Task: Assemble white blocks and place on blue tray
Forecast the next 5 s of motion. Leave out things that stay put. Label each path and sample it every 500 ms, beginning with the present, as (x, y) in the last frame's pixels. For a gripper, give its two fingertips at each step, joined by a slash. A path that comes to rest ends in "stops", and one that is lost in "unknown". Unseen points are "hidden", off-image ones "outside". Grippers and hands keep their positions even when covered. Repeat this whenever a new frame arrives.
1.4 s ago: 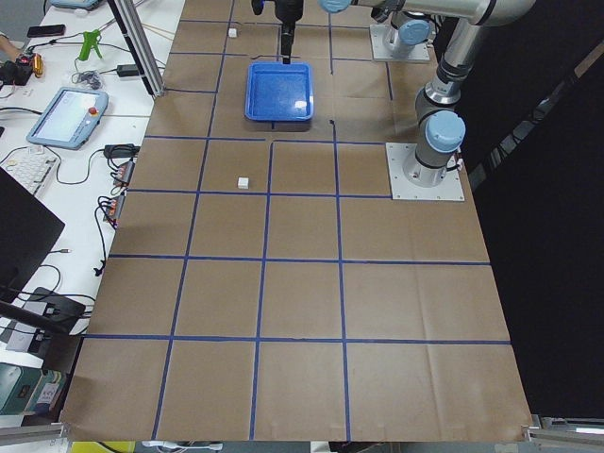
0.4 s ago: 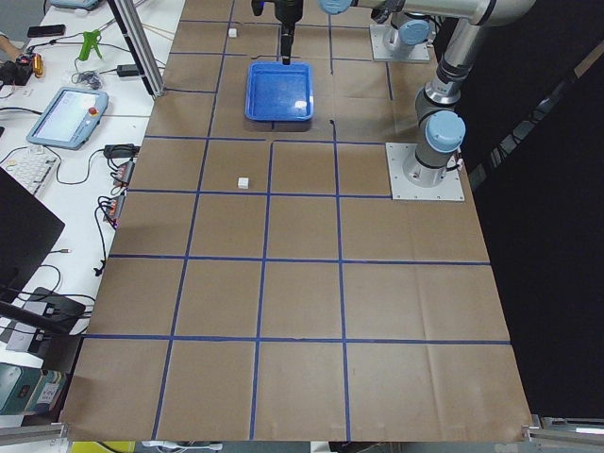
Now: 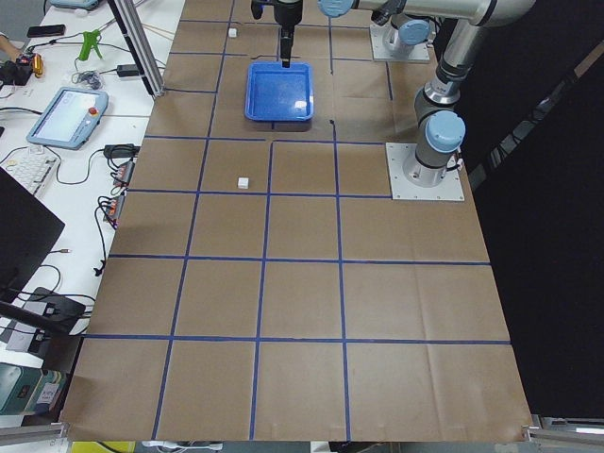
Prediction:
small white block: (243, 183) (243, 183) (243, 183) (243, 183) (243, 183) (243, 183) (246, 174) (254, 149) (263, 124) (271, 104) (280, 99)
robot's left gripper: (286, 68)/(288, 50) (272, 89)/(273, 70) (266, 132)/(265, 112) (252, 175)/(250, 155) (247, 188)/(248, 168) (241, 190)/(245, 173) (242, 185)/(243, 178) (239, 169)/(244, 162) (247, 121)/(255, 118) (272, 104)/(280, 103) (277, 98)/(285, 97)
robot's right gripper: outside outside outside outside outside outside outside (239, 10)/(220, 10) (242, 24)/(224, 24) (242, 27)/(224, 28) (246, 32)/(228, 32)

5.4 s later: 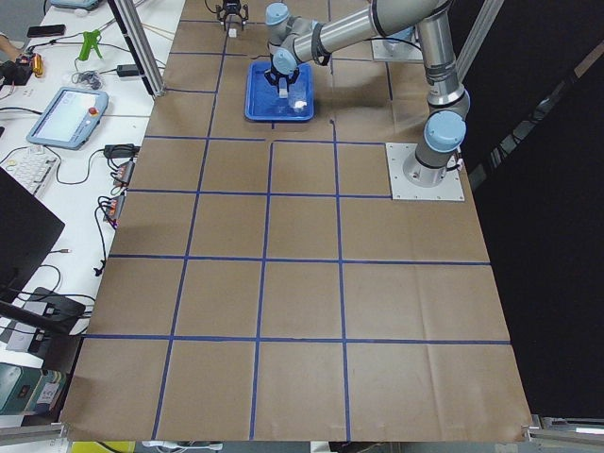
small white block: (232, 33) (232, 33) (233, 22) (236, 15) (249, 29) (262, 42) (272, 57) (277, 71) (281, 78) (284, 82) (286, 84)
robot's left gripper: (281, 93)/(289, 92) (281, 90)/(294, 89) (277, 85)/(296, 84) (278, 67)/(299, 64) (304, 53)/(328, 45) (308, 53)/(330, 40) (301, 61)/(310, 42) (289, 60)/(287, 41) (276, 58)/(274, 38) stops
robot's right gripper: (244, 33)/(228, 33) (240, 35)/(231, 35) (237, 28)/(230, 27) (241, 14)/(234, 14) (257, 18)/(250, 19) (272, 36)/(264, 37) (278, 61)/(270, 61) (283, 75)/(276, 74) (288, 82)/(280, 81) (289, 83)/(282, 83) (292, 85)/(284, 84)

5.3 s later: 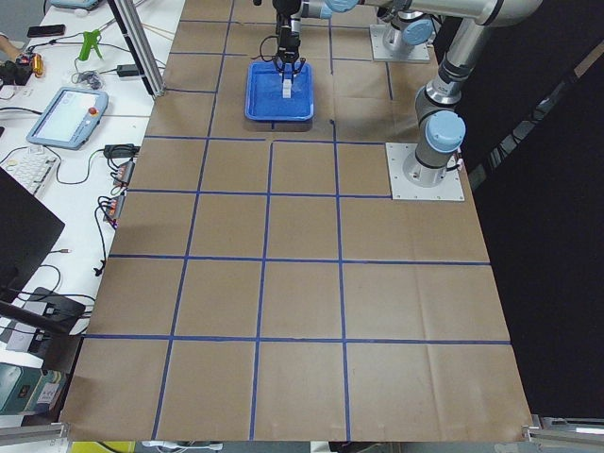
robot's left gripper: (280, 57)/(279, 37) (281, 57)/(280, 37) (283, 57)/(282, 38) (285, 58)/(284, 39) (286, 58)/(284, 39) (287, 59)/(285, 39) (290, 61)/(288, 41) (290, 61)/(288, 41) (291, 61)/(289, 41) stops

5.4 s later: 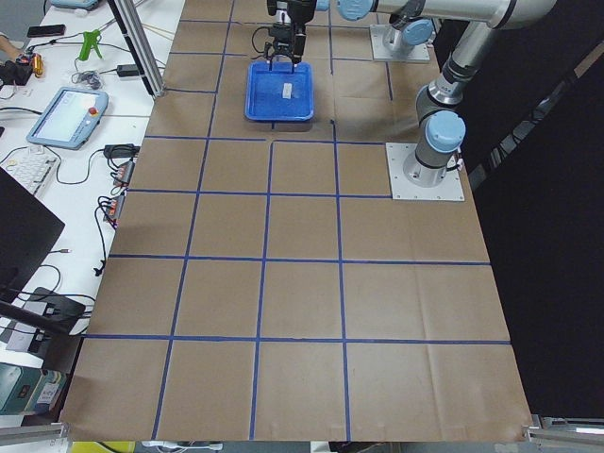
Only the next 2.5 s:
robot's right gripper: (293, 75)/(273, 72) (294, 49)/(275, 46) (291, 23)/(278, 14) outside outside outside

